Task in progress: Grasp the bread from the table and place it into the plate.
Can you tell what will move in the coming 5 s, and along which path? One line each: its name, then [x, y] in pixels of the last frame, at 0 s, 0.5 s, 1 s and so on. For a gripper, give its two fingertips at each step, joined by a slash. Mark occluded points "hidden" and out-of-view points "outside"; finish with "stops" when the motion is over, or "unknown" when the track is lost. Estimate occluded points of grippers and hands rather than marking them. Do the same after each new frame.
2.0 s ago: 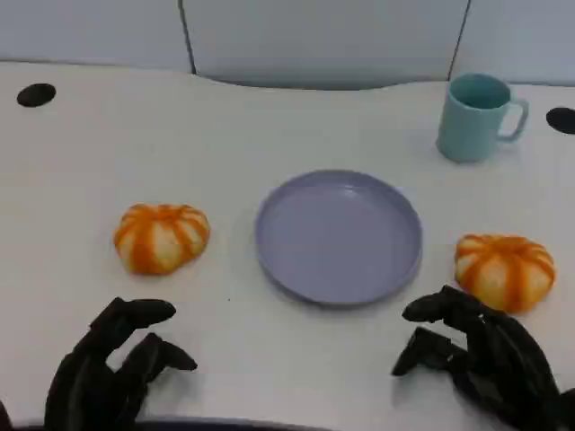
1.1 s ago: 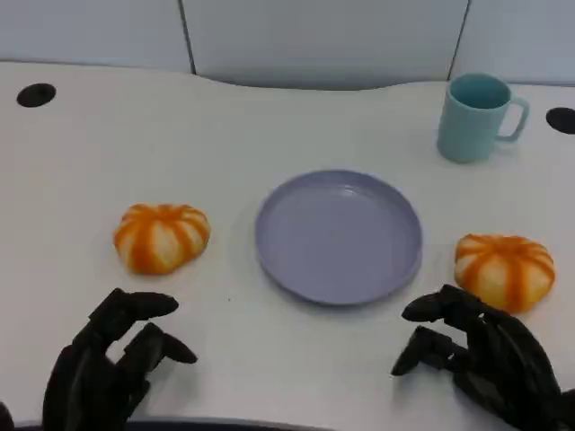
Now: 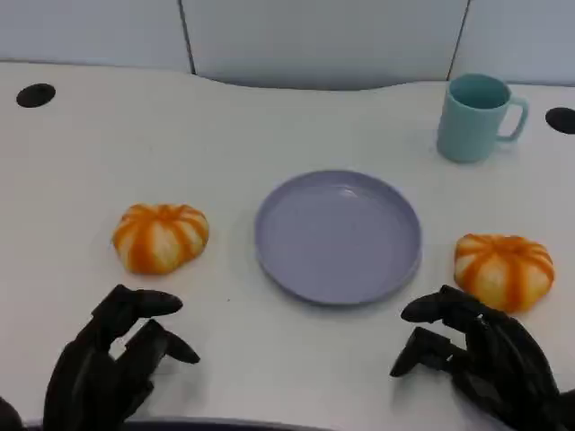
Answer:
orange striped bread roll: [162, 238] [162, 238] [162, 238] [162, 238] [162, 238] [162, 238] [162, 238] [163, 238] [164, 238] [170, 241] [174, 243]
left gripper: [199, 360]/[181, 304] [196, 293]/[202, 195] [190, 292]/[198, 187] [177, 278]/[184, 177] [164, 264]/[170, 168] [163, 261]/[167, 173] [166, 258]/[166, 178] [172, 269]/[169, 192] [180, 290]/[172, 215] [177, 285]/[176, 220] [174, 279]/[179, 224]
right gripper: [392, 374]/[402, 315] [387, 375]/[397, 316] [388, 376]/[398, 316] [389, 377]/[398, 317] [389, 377]/[397, 318] [391, 381]/[399, 321] [392, 385]/[400, 324] [391, 389]/[399, 328] [390, 396]/[399, 335] [393, 397]/[402, 336] [396, 398]/[404, 337]

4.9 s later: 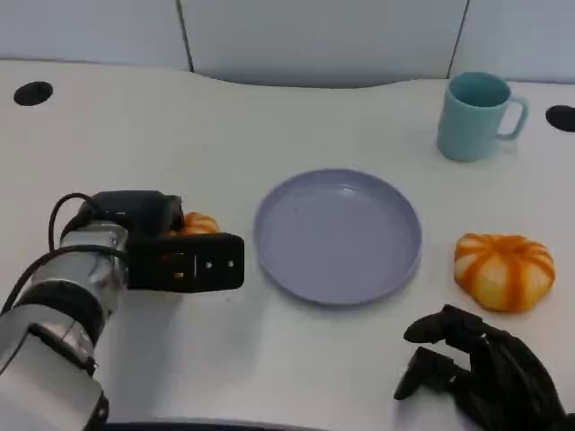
orange striped bread roll: [174, 244] [171, 237] [168, 236] [169, 184] [198, 162] [244, 161] [290, 159] [319, 183] [336, 203] [340, 212] [352, 217]
left gripper: [174, 280]/[180, 224] [171, 276]/[175, 220] [169, 274]/[174, 221] [173, 226]/[172, 174] [199, 206]/[199, 154] [240, 205]/[245, 151] [280, 205]/[292, 149] [304, 227]/[322, 170] [317, 245]/[340, 189] [317, 254]/[341, 196] [319, 259]/[345, 192]
right gripper: [396, 398]/[404, 337] [396, 399]/[405, 338] [396, 397]/[405, 337] [395, 396]/[403, 334] [392, 393]/[399, 332] [388, 390]/[396, 330] [385, 386]/[392, 328] [382, 386]/[390, 330] [379, 386]/[389, 331] stops

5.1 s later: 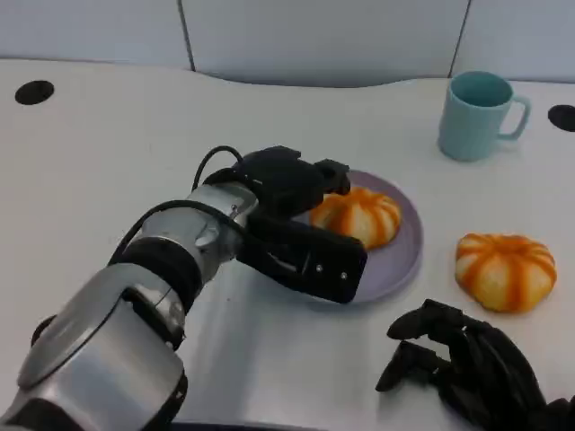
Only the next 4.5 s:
left gripper: [320, 260]/[346, 191] [318, 227]/[340, 149] [304, 222]/[311, 139] [267, 235]/[273, 152] [232, 261]/[240, 185] [190, 306]/[199, 253] [178, 327]/[172, 297] [179, 339]/[168, 320] [186, 351]/[167, 319] [194, 363]/[166, 318]
right gripper: [377, 389]/[388, 334] [378, 387]/[389, 332] [380, 384]/[390, 329] [380, 386]/[389, 330] [380, 388]/[388, 331] [379, 390]/[387, 332] [383, 391]/[388, 332] [389, 390]/[394, 330] stops

